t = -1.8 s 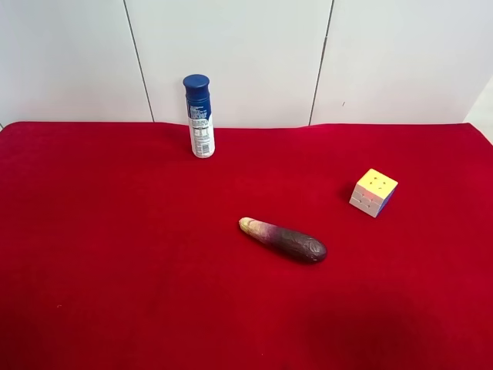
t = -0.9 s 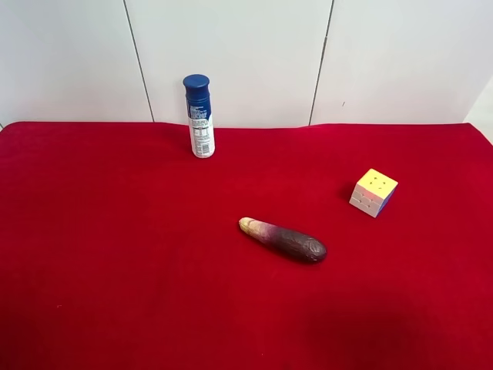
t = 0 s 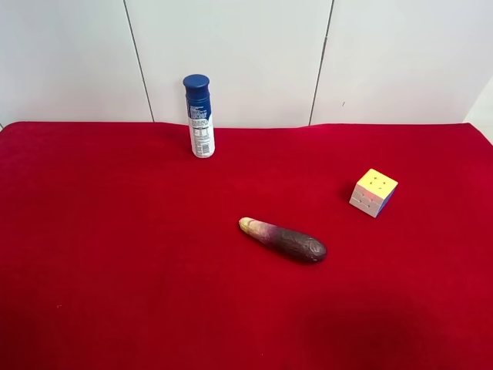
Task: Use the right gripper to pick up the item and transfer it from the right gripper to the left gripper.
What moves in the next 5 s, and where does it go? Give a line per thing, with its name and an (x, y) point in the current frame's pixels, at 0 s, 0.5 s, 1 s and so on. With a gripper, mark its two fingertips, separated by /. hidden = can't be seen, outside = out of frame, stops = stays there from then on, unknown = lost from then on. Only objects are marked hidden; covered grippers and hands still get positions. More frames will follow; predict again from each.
right gripper: outside outside outside (405, 178)/(490, 200) (385, 176)/(460, 200) (364, 174)/(429, 199) (350, 175)/(408, 201) (346, 178)/(399, 206) (347, 172)/(398, 205) (347, 173)/(398, 206) (347, 179)/(397, 210)

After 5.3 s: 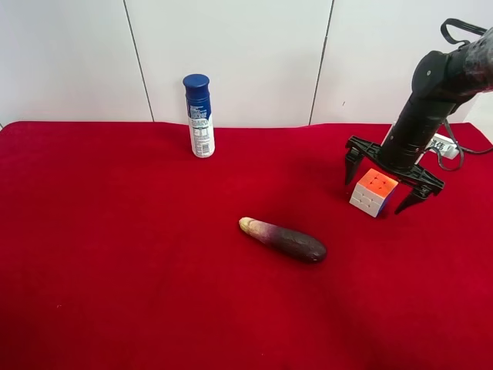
Rubik's cube: (374, 193) (376, 183) (378, 173) (377, 159) (369, 140) (322, 158) (266, 184) (218, 200) (180, 204) (142, 208) (127, 204)
right gripper: (347, 184)/(396, 214) (352, 178)/(395, 202) (357, 172)/(394, 190) (359, 163)/(393, 171) (354, 150)/(392, 144) (311, 170)/(342, 157) (261, 196)/(284, 177) (216, 213)/(235, 190) (180, 220)/(200, 192) (143, 226)/(164, 194) (130, 223)/(152, 189)
left gripper: outside outside outside outside outside outside outside outside outside (59, 184)/(5, 229) (81, 173)/(32, 226)

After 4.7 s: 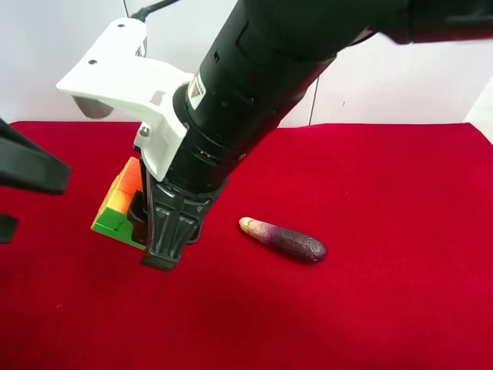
Rubik's cube: (132, 204) (124, 204) (118, 203) (114, 202) (110, 201) (108, 200) (110, 199) (122, 187) (139, 175) (143, 172) (143, 172)
right gripper: (133, 223)/(155, 190) (129, 223)/(150, 189) (125, 223)/(145, 189) (121, 223)/(142, 188) (116, 222)/(138, 187) (110, 227)/(136, 183) (119, 246)/(158, 172) (217, 249)/(248, 144) (398, 197)/(417, 80) outside outside
left gripper: (67, 180)/(15, 229) (89, 170)/(42, 224) (108, 164)/(66, 219) (118, 171)/(77, 215) (127, 177)/(88, 211) (135, 182)/(98, 208) (140, 184)/(100, 208) (148, 172)/(108, 200) (159, 155)/(121, 189) (163, 152)/(124, 187) (163, 152)/(124, 187)

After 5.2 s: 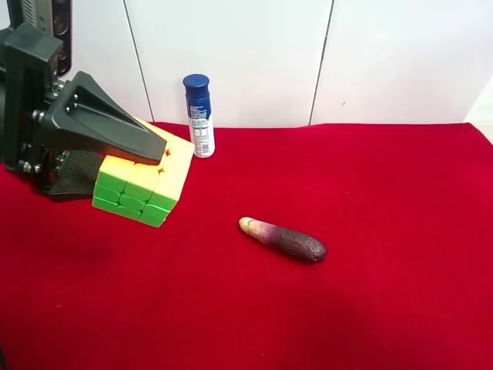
Rubik's cube: (143, 172) (143, 172) (144, 170) (145, 167) (146, 161) (136, 165) (121, 174) (89, 184) (83, 177) (102, 189) (110, 197)
left gripper: (163, 152)/(124, 187) (163, 152)/(124, 187) (164, 152)/(125, 186) (164, 151)/(127, 181) (165, 146)/(129, 174) (156, 155)/(122, 173) (144, 171)/(111, 174) (114, 183)/(80, 178) (108, 177)/(74, 171) (124, 189)/(91, 181) (130, 197)/(99, 189)

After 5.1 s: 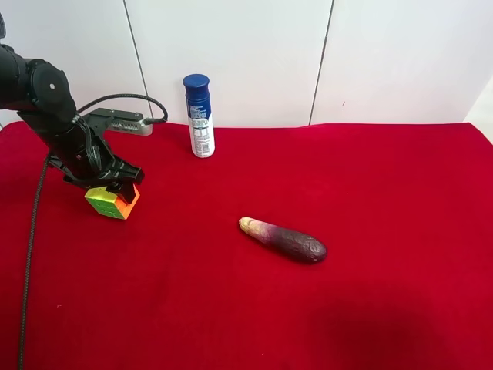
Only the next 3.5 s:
left gripper: (132, 199)/(101, 191) (129, 194)/(73, 185) (90, 171)/(37, 164) (39, 143)/(0, 139) outside outside outside outside

